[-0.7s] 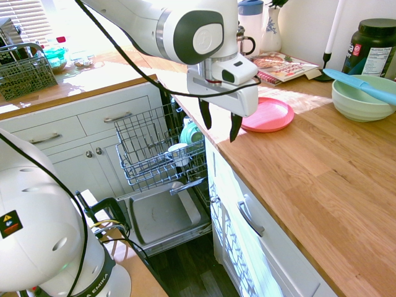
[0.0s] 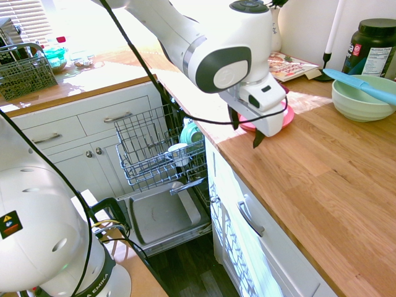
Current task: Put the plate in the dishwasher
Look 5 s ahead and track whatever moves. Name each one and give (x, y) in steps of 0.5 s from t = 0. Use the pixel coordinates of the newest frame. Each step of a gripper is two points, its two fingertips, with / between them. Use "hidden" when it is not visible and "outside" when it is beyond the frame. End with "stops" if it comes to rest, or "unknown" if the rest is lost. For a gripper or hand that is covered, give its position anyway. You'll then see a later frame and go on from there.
pink plate: (265, 114) (263, 114) (261, 114) (258, 114) (255, 112) (255, 87) (209, 32) (174, 40) (165, 95) (161, 120) (155, 129)
robot gripper: (236, 130)/(254, 148) (245, 125)/(263, 143) (255, 121)/(271, 137) (262, 119)/(275, 133) (263, 124)/(269, 131) (275, 90)/(278, 95) outside outside (158, 95)/(157, 97) (159, 99)/(157, 101) (156, 108)/(152, 109)

